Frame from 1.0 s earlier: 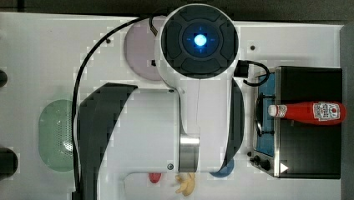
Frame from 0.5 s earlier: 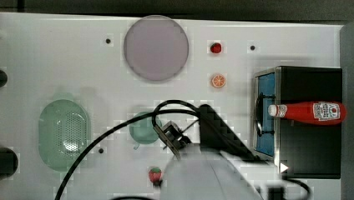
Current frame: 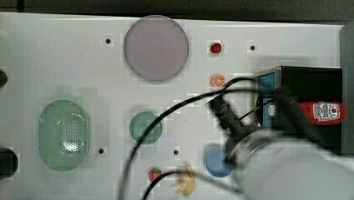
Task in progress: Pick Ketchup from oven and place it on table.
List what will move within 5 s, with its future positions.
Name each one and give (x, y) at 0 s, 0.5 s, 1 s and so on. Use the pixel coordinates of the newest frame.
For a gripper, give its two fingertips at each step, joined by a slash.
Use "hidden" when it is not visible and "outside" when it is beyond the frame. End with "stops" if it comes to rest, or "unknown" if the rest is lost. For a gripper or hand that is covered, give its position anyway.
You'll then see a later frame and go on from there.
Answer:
red ketchup bottle: (310, 113) (310, 113) (310, 113) (310, 113) (310, 109) (315, 111) (318, 109) (329, 116) (308, 98) hidden hidden
gripper: (245, 150)/(221, 110) (296, 139)/(288, 104) (331, 140)/(328, 106) (322, 124)/(322, 94) (310, 122)/(312, 94) (320, 124)/(322, 101) (323, 120)/(325, 100) (333, 128)/(333, 105) (333, 109)/(328, 81) (237, 90)/(224, 66) (171, 89)/(156, 72)

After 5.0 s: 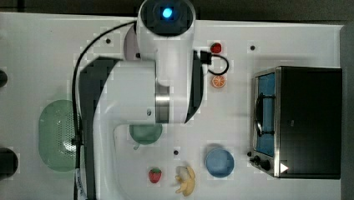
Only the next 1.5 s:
gripper: (171, 90)/(156, 74) (190, 108)/(178, 92) (194, 123)/(184, 108) (197, 118)/(183, 99)

